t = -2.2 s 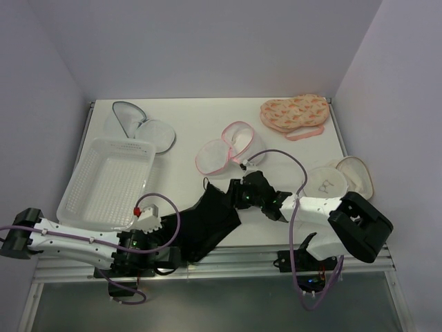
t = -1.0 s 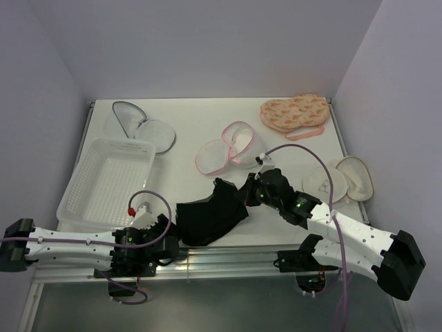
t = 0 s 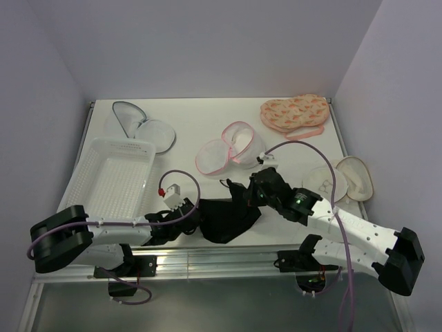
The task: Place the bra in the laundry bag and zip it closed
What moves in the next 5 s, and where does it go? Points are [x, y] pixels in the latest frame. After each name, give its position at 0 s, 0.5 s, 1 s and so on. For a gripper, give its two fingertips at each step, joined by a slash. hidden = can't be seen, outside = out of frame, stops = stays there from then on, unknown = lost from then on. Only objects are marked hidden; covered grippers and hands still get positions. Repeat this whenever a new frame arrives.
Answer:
robot's left gripper: [200, 217]/[205, 214] [207, 216]/[211, 214] [206, 215]/[212, 212] [196, 215]/[203, 212] [202, 212]/[211, 208] [207, 215]/[214, 214] [207, 215]/[207, 215] [208, 213]/[208, 213] [210, 212]/[210, 212] [213, 212]/[213, 212] [216, 211]/[216, 211]
robot's right gripper: [245, 195]/[245, 195] [230, 202]/[230, 202] [216, 207]/[217, 207] [214, 207]/[222, 206] [227, 207]/[238, 207] [240, 203]/[251, 205] [236, 204]/[249, 206] [231, 209]/[247, 212] [224, 209]/[238, 213] [224, 206]/[235, 211] [224, 214]/[233, 219]

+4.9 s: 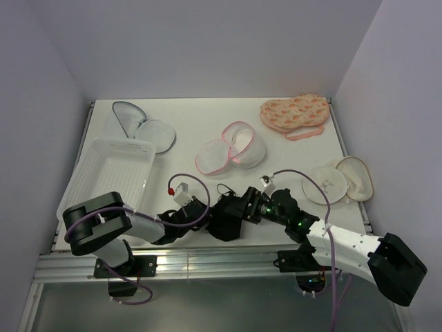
black bra: [225, 219] [226, 220] [229, 218] [239, 208] [251, 204] [256, 206] [258, 205] [264, 200] [272, 180] [271, 156] [252, 164]
pink-trimmed mesh laundry bag: [232, 149] [232, 149] [232, 149] [232, 149] [232, 149] [232, 149] [235, 148] [239, 146] [236, 153] [227, 168] [229, 171]
robot's left gripper: [216, 211]/[216, 211] [216, 212]/[216, 212] [205, 216]/[211, 212] [183, 192]/[192, 184] [197, 180]/[203, 172] [205, 175]/[208, 168] [207, 171]/[207, 170] [214, 157]/[214, 157] [204, 162]/[204, 162] [196, 170]/[196, 170] [203, 169]/[203, 169]
robot's right gripper: [224, 209]/[234, 214] [228, 217]/[234, 220] [232, 216]/[232, 216] [241, 203]/[241, 203] [254, 201]/[254, 201] [257, 203]/[257, 203] [260, 203]/[260, 203] [265, 199]/[265, 199] [277, 174]/[277, 174] [272, 151]/[272, 151] [246, 154]/[246, 154]

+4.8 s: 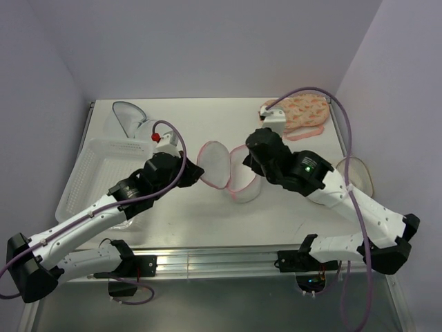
black bra: [259, 160] [238, 171] [235, 180] [235, 180] [231, 180] [228, 179] [224, 180] [220, 181] [221, 180] [219, 180] [213, 183]
pink-trimmed mesh laundry bag: [229, 171] [229, 172] [228, 172] [227, 171] [223, 172] [219, 173] [215, 174] [212, 175] [211, 175] [212, 176] [210, 181]
robot's left gripper: [202, 170]/[202, 170] [203, 168]/[203, 168] [202, 167]/[202, 167] [199, 168]/[199, 168] [196, 168]/[196, 168] [192, 168]/[192, 168] [190, 169]/[190, 169] [183, 171]/[183, 171] [187, 170]/[187, 170] [191, 169]/[192, 168] [209, 162]/[214, 161]
robot's right gripper: [258, 148]/[258, 148] [237, 171]/[237, 171] [233, 184]/[233, 184] [237, 185]/[237, 185] [225, 182]/[235, 181] [227, 175]/[237, 174] [222, 180]/[222, 180] [218, 185]/[218, 185] [219, 180]/[220, 180] [217, 172]/[226, 171] [232, 176]/[242, 175]

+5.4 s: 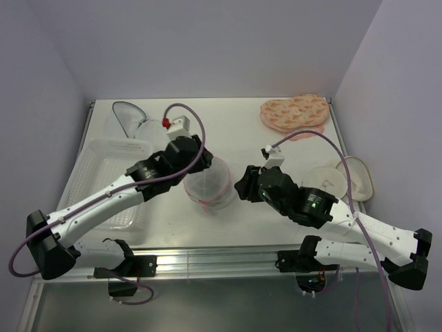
robot's left gripper: [203, 157]/[211, 154] [177, 141]/[184, 138] [198, 149]/[203, 147] [199, 173]/[203, 172] [189, 184]/[193, 182] [181, 181]/[185, 179] [174, 178]/[179, 176] [172, 177]/[177, 175] [172, 176]/[177, 174] [171, 177]/[176, 175] [175, 179]/[180, 177]
robot's right gripper: [235, 185]/[246, 184] [226, 205]/[234, 206] [232, 202]/[238, 205] [228, 188]/[234, 191] [220, 169]/[226, 172] [227, 157]/[238, 161] [250, 148]/[262, 154] [246, 183]/[254, 190] [221, 207]/[227, 214] [218, 201]/[222, 207] [218, 198]/[222, 204]

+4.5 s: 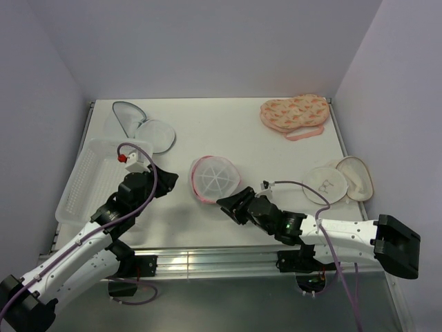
robot's left gripper: [171, 177]/[176, 175] [176, 179]/[181, 178] [186, 193]/[191, 192] [192, 204]/[197, 203] [198, 201]/[204, 201] stops
robot's right gripper: [218, 201]/[222, 207] [219, 198]/[222, 204] [220, 195]/[222, 198] [220, 196]/[221, 197] [221, 197]/[221, 197] [219, 191]/[219, 191] stops

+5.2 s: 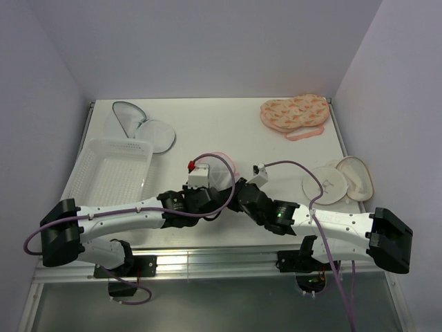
pink-trimmed mesh laundry bag: [213, 177] [213, 177] [213, 177] [212, 176] [210, 175] [201, 173] [211, 178] [211, 176] [209, 177] [206, 178] [204, 178]
robot's left gripper: [200, 199]/[205, 199] [202, 200]/[205, 201] [202, 201]/[202, 201] [197, 199]/[197, 199] [188, 195]/[188, 195] [191, 196]/[191, 196] [206, 195]/[206, 195] [214, 194]/[214, 194] [215, 194]/[215, 194] [208, 198]/[208, 198] [187, 191]/[187, 191]
robot's right gripper: [219, 193]/[219, 193] [219, 193]/[219, 193] [219, 193]/[219, 193] [223, 192]/[223, 192] [228, 184]/[228, 184] [215, 163]/[221, 163] [224, 172]/[235, 174] [217, 191]/[226, 196] [218, 185]/[224, 190] [226, 181]/[227, 182] [221, 165]/[221, 165]

